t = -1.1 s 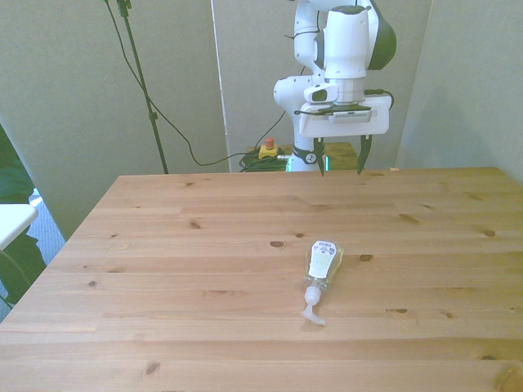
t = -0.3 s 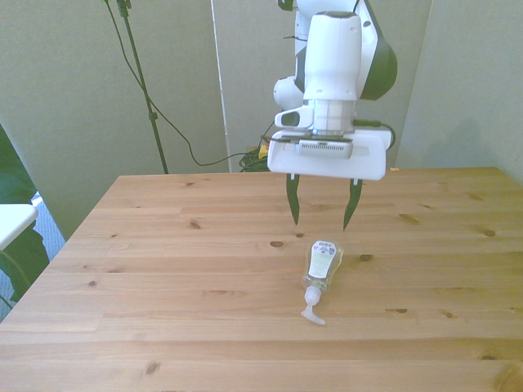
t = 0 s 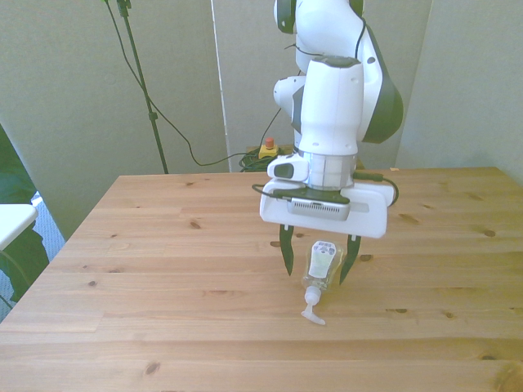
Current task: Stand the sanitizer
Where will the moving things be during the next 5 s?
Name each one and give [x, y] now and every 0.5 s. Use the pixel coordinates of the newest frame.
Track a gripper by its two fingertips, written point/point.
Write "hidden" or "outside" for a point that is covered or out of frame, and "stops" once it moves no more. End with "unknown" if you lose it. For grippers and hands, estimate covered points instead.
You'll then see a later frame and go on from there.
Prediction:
clear sanitizer pump bottle: [321, 277] [321, 277] [321, 277] [321, 277] [317, 275] [329, 256] [332, 229] [315, 234] [294, 257] stops
robot gripper with black fingers: [290, 275]/[340, 284] [280, 301]/[329, 313] [275, 306]/[323, 318] [286, 309]/[313, 316] [296, 309]/[306, 312] [311, 268]/[321, 271] [320, 212]/[330, 213] [303, 207]/[312, 210] [283, 225]/[292, 230] [279, 229]/[292, 236] [282, 228]/[308, 240]

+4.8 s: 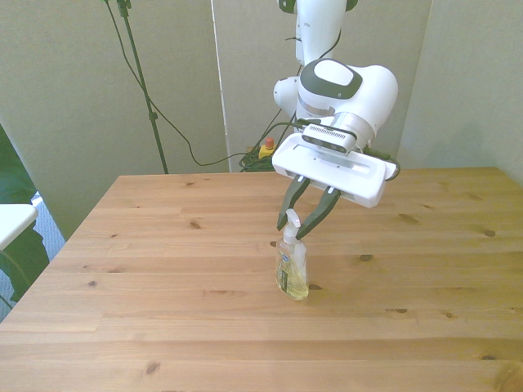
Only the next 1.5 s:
robot gripper with black fingers: [278, 229]/[297, 239] [288, 226]/[324, 242] [294, 192]/[331, 202] [299, 158]/[338, 162]

